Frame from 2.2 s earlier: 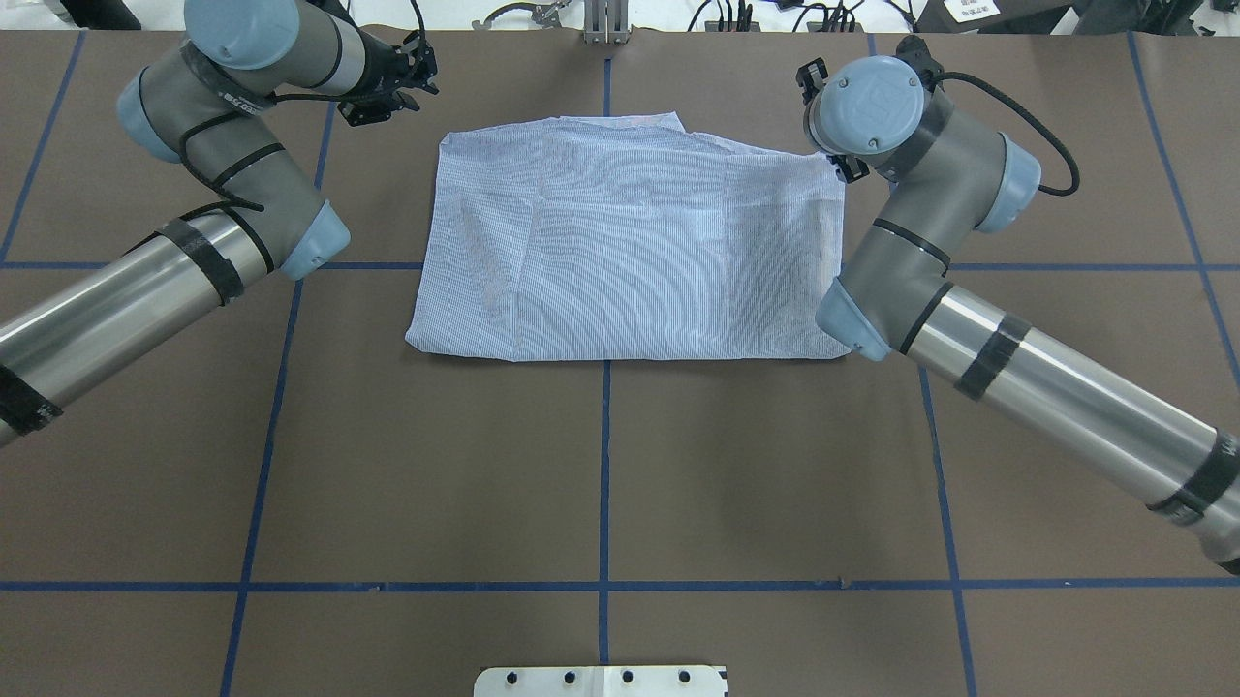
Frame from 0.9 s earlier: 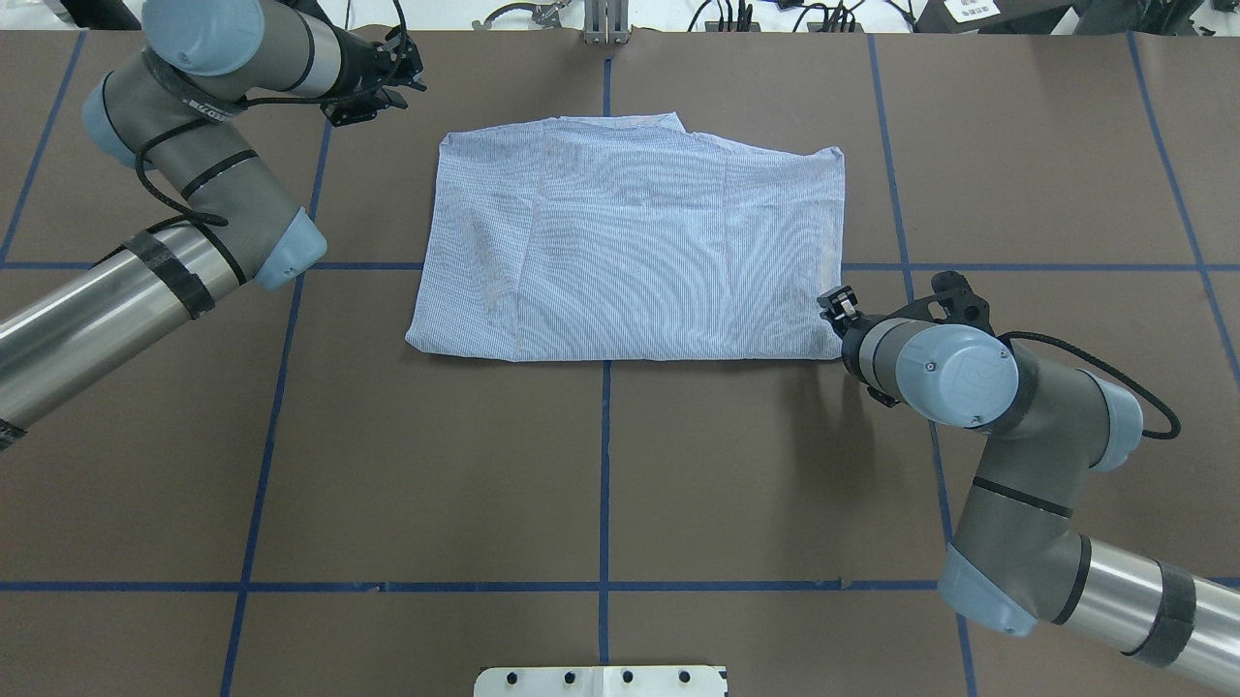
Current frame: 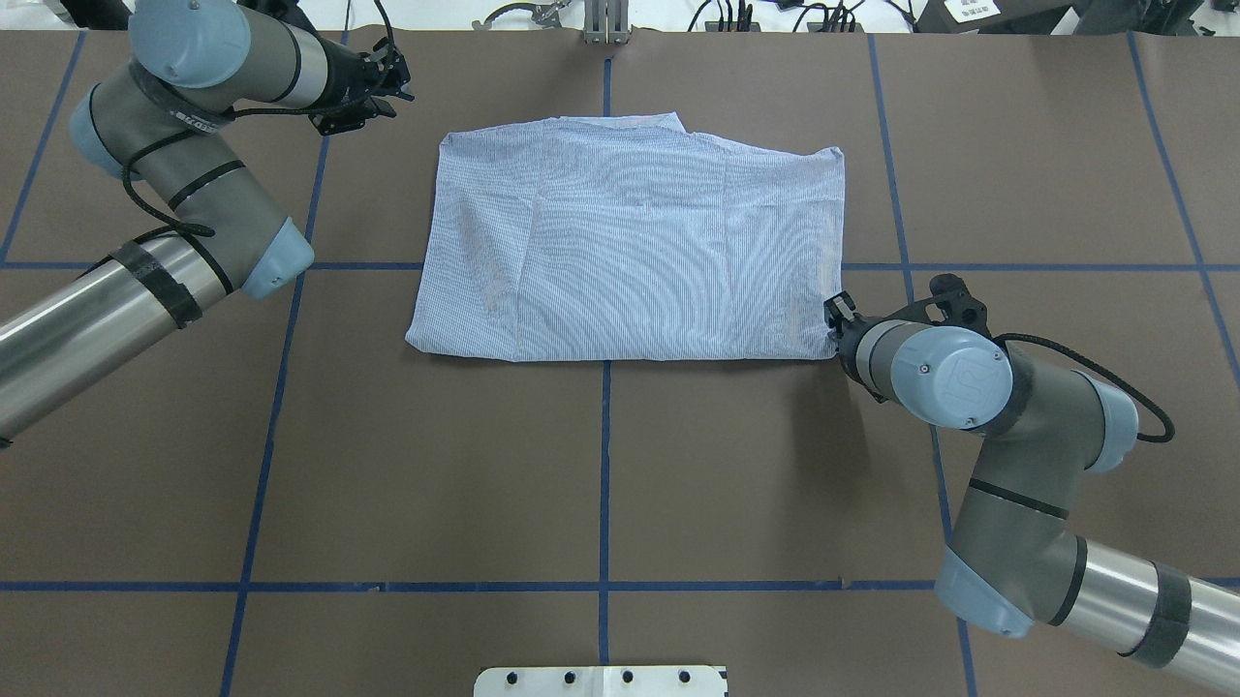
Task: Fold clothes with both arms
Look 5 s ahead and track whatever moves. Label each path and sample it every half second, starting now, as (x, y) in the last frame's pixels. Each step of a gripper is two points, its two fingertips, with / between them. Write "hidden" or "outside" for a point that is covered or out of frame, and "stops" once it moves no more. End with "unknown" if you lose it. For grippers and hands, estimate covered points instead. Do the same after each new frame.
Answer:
light blue striped shirt: (630, 246) (630, 246) (639, 268) (690, 385) (711, 445) (711, 445) (711, 445) (711, 445) (703, 438) (686, 423) (669, 407)
robot's left gripper: (394, 111)/(410, 95) (388, 114)/(405, 99) (395, 107)/(407, 95) (410, 135)/(429, 117) (405, 206)/(445, 171) (396, 310)/(441, 279) (433, 387)/(478, 364) (443, 395)/(482, 376) (450, 386)/(482, 370) (464, 365)/(467, 364) (458, 280)/(459, 280)
robot's right gripper: (835, 332)/(843, 346) (838, 338)/(838, 339) (839, 395)/(839, 396) (824, 596)/(825, 597) outside (785, 518)/(844, 586) (810, 306)/(868, 366) (825, 268)/(881, 323) (830, 268)/(886, 323) (835, 269)/(891, 324) (843, 273)/(898, 328)

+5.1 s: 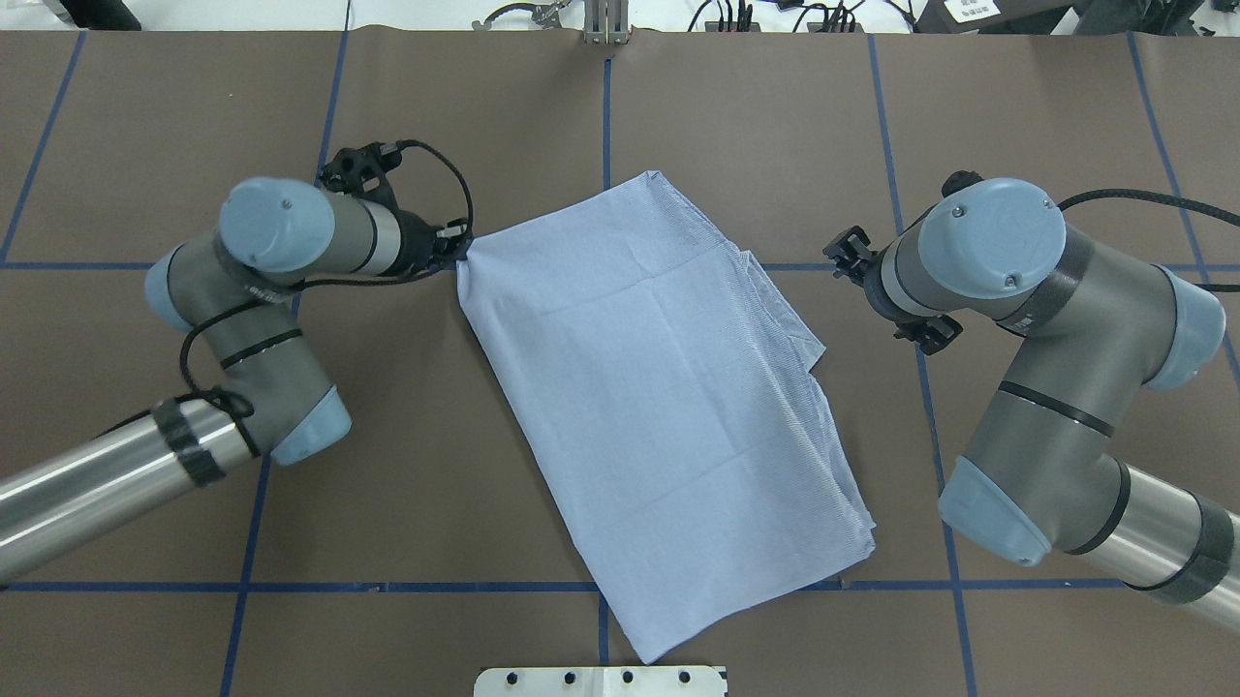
light blue striped shirt: (666, 405) (642, 376) (618, 348) (603, 331) (603, 331) (603, 331) (603, 331) (603, 331) (603, 331) (604, 334) (610, 347)
robot's left gripper: (461, 258)/(462, 257) (480, 137)/(481, 137) (473, 88)/(491, 82) (433, 69)/(489, 47) (410, 99)/(466, 73) (403, 104)/(459, 78) (403, 104)/(459, 77) (399, 107)/(455, 80) (395, 110)/(450, 83) (391, 118)/(446, 91) (413, 255)/(465, 220)
robot's right gripper: (843, 274)/(899, 328) (844, 276)/(899, 330) (823, 291)/(879, 344) (761, 339)/(818, 391) (706, 430)/(761, 484) (698, 482)/(753, 536) (700, 483)/(747, 534) (698, 474)/(734, 516) (703, 482)/(720, 502) (714, 494)/(715, 495) (719, 536)/(721, 537)

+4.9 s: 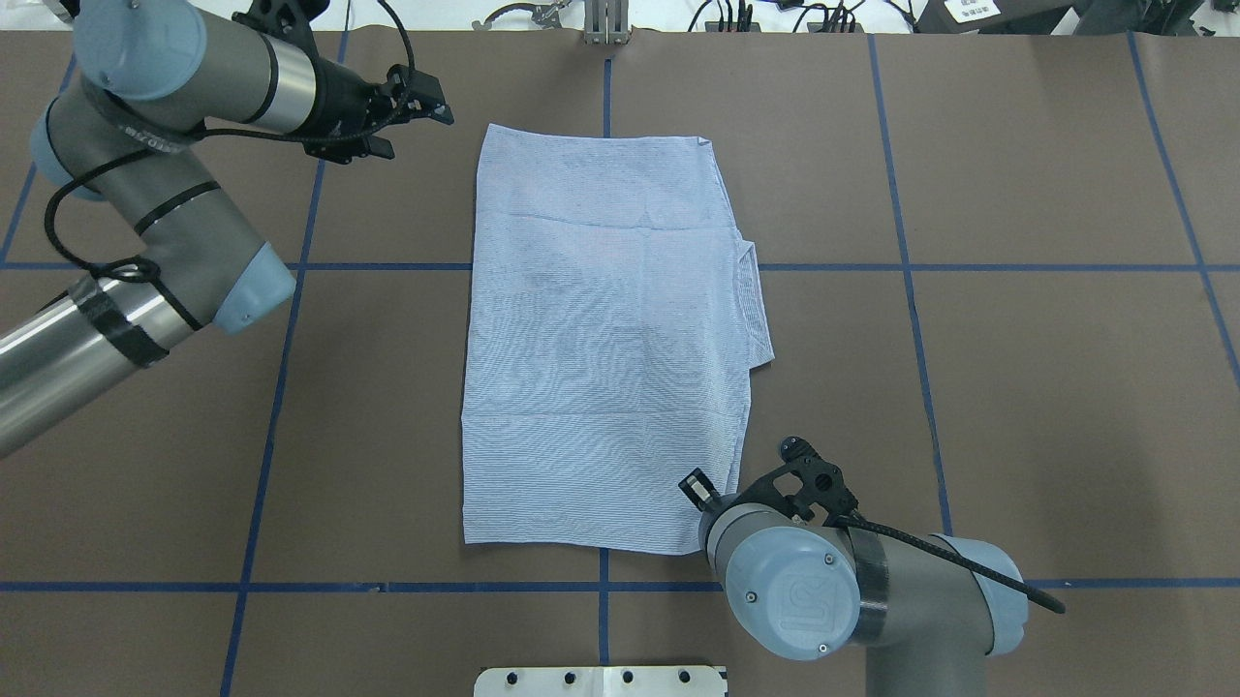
light blue striped shirt: (608, 343) (620, 371) (629, 383) (630, 383) (630, 383) (630, 383) (632, 386) (631, 376) (625, 337) (620, 314) (615, 299)
robot's left gripper: (409, 225)/(461, 190) (433, 418)/(484, 380) (466, 526)/(519, 482) (482, 588)/(532, 547) (485, 596)/(529, 562) (496, 591)/(523, 570) (511, 575)/(511, 575) (515, 556)/(516, 555) (493, 427)/(494, 426) (477, 292)/(478, 292) (489, 222)/(490, 221)
robot's right gripper: (718, 530)/(719, 531) (723, 546)/(725, 548) (747, 548)/(748, 549) (747, 549)/(748, 551) (747, 549)/(748, 551) (747, 549)/(748, 551) (752, 550)/(754, 552) (753, 534)/(754, 535) (768, 444)/(769, 446) (747, 340)/(748, 341) (725, 255)/(726, 257)

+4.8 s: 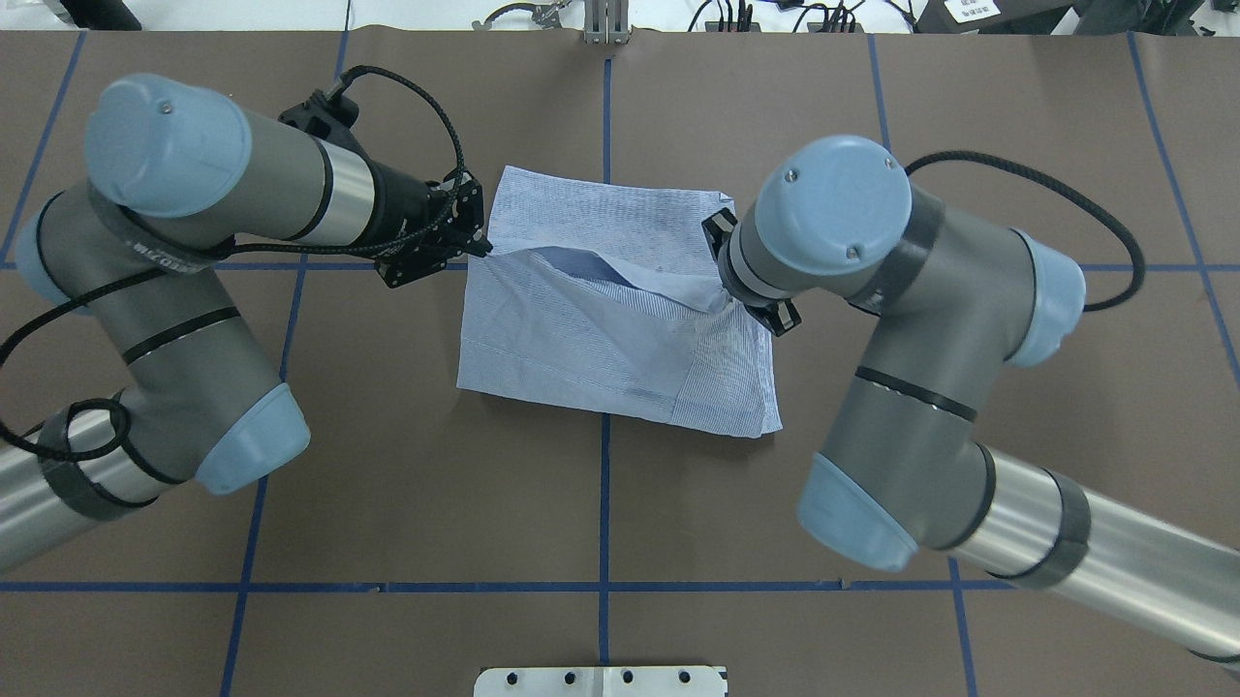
light blue striped shirt: (618, 306) (612, 291) (614, 280) (615, 269) stops
robot's left gripper: (484, 246)/(485, 246) (492, 200)/(493, 200) (494, 173)/(494, 173) (498, 163)/(499, 163) (472, 160)/(502, 138) (435, 164)/(488, 128) (330, 180)/(389, 167) (139, 158)/(202, 181) outside outside outside
robot's right gripper: (734, 287)/(735, 289) (712, 218)/(713, 220) (706, 184)/(708, 185) (707, 180)/(709, 182) (714, 134)/(747, 159) (783, 84)/(841, 120) (955, 93)/(1021, 117) (1132, 144)/(1206, 154) outside outside outside

